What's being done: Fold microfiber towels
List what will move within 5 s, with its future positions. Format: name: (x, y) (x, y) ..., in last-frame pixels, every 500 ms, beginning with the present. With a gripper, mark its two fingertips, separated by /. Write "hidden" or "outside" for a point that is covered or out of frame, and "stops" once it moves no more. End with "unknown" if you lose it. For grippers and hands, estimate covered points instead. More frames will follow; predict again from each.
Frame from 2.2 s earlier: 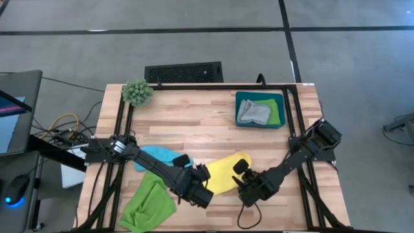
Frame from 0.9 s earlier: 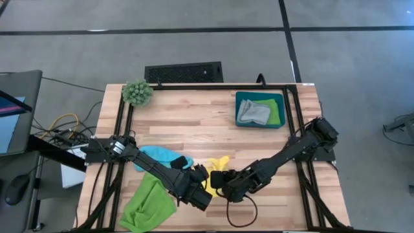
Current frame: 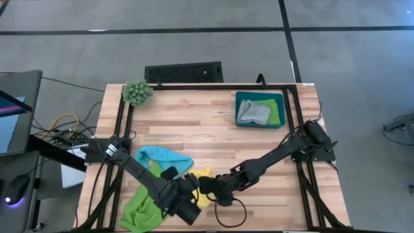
robot's left gripper: (184, 186)/(187, 190) (181, 192)/(184, 196) (181, 191)/(184, 196) (181, 191)/(184, 196) (180, 195)/(182, 199) (176, 201)/(180, 205) (171, 192)/(175, 195) (177, 206)/(180, 207) (181, 206)/(184, 206) stops
robot's right gripper: (206, 187)/(206, 187) (196, 189)/(195, 189) (194, 192)/(192, 192) (190, 192)/(184, 190) (210, 180)/(204, 175) (225, 187)/(220, 181) (234, 169)/(231, 163) (228, 175)/(226, 171) (224, 180)/(223, 177) (219, 182)/(219, 179) (213, 179)/(213, 176)

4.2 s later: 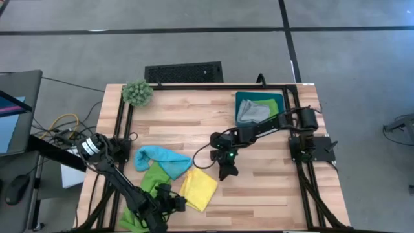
robot's left gripper: (184, 200)/(187, 201) (183, 207)/(186, 207) (182, 207)/(185, 207) (184, 206)/(187, 206) (186, 206)/(189, 206) (185, 202)/(188, 202) (185, 205)/(188, 205) (180, 203)/(184, 203) (178, 200)/(182, 200) (181, 192)/(185, 191) (184, 188)/(186, 188)
robot's right gripper: (221, 181)/(219, 178) (217, 181)/(217, 179) (213, 182)/(213, 178) (214, 188)/(214, 185) (213, 186)/(213, 186) (211, 186)/(211, 185) stops

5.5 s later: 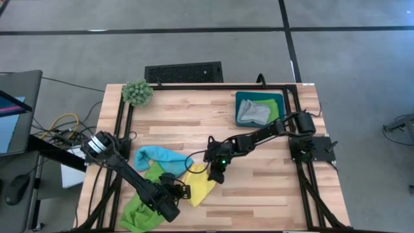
yellow microfiber towel: (197, 184) (197, 183) (197, 180) (199, 170) (203, 157) (213, 135) (223, 115) (234, 106) (252, 103) (257, 102) (254, 105)
robot's left gripper: (183, 188)/(183, 188) (185, 185)/(185, 185) (185, 184)/(185, 184) (187, 175)/(187, 175) (192, 156)/(192, 156) (207, 133)/(207, 133) (217, 109)/(217, 109) (232, 99)/(232, 99) (254, 98)/(254, 98) (249, 97)/(249, 97) (240, 96)/(240, 96)
robot's right gripper: (208, 180)/(208, 180) (207, 179)/(207, 179) (208, 176)/(208, 176) (206, 167)/(206, 167) (211, 153)/(211, 153) (218, 133)/(218, 132) (232, 111)/(232, 111) (239, 104)/(239, 104) (257, 98)/(258, 98) (269, 99)/(269, 99) (266, 106)/(266, 106)

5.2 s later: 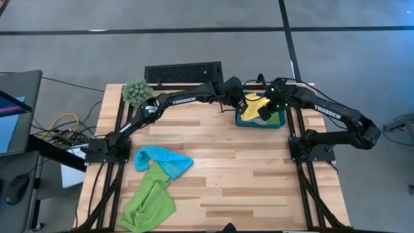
robot's left gripper: (240, 100)/(240, 100) (239, 102)/(239, 102) (238, 104)/(238, 104) (237, 102)/(240, 105) (234, 91)/(238, 95) (214, 95)/(219, 100) (201, 135)/(206, 140) (183, 169)/(189, 173) (178, 174)/(183, 178) (177, 172)/(182, 176) (177, 170)/(181, 174)
robot's right gripper: (266, 108)/(267, 108) (267, 109)/(267, 109) (266, 109)/(268, 108) (265, 111)/(270, 107) (268, 106)/(274, 101) (257, 113)/(260, 105) (235, 141)/(234, 131) (238, 153)/(236, 143) (243, 152)/(240, 143) stops

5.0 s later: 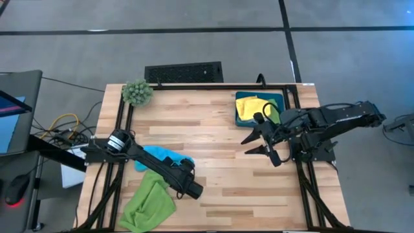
blue microfiber towel: (164, 160) (163, 159) (162, 158) (167, 156) (185, 147) (201, 134) (198, 127) (203, 124) (202, 124) (208, 115) (212, 98)
robot's left gripper: (177, 170)/(181, 174) (176, 173)/(176, 173) (176, 170)/(177, 170) (189, 156)/(189, 156) (203, 131)/(203, 131) (198, 106)/(198, 106) (204, 95)/(204, 95) (204, 96)/(204, 96) (200, 98)/(200, 98) (191, 97)/(191, 97) (181, 76)/(181, 76)
robot's right gripper: (245, 153)/(241, 143) (245, 153)/(242, 143) (245, 152)/(241, 143) (240, 149)/(238, 140) (236, 146)/(235, 137) (231, 136)/(233, 128) (215, 134)/(217, 125) (214, 127)/(217, 119) (218, 120)/(218, 120) (228, 101)/(228, 100) (235, 76)/(235, 76)

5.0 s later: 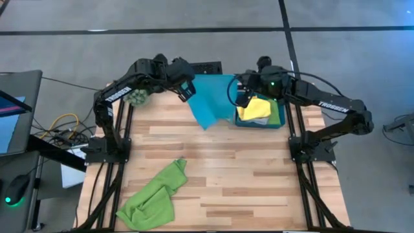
blue microfiber towel: (212, 98) (211, 107) (211, 106) (209, 92) (210, 109) (213, 139) (213, 148) (213, 152) (213, 153) (211, 157) (210, 160)
robot's left gripper: (181, 76)/(181, 76) (186, 88)/(186, 88) (183, 81)/(183, 81) (180, 65)/(180, 65) (186, 101)/(186, 101) (185, 143)/(185, 143) (189, 164)/(189, 164) (187, 163)/(187, 163) (189, 157)/(189, 157) (188, 176)/(188, 176) (185, 167)/(185, 167)
robot's right gripper: (235, 76)/(235, 76) (234, 90)/(234, 90) (237, 79)/(237, 79) (238, 63)/(238, 63) (233, 101)/(234, 101) (242, 135)/(242, 134) (246, 149)/(246, 149) (245, 149)/(245, 149) (244, 146)/(244, 146) (244, 172)/(244, 171) (237, 168)/(237, 168)

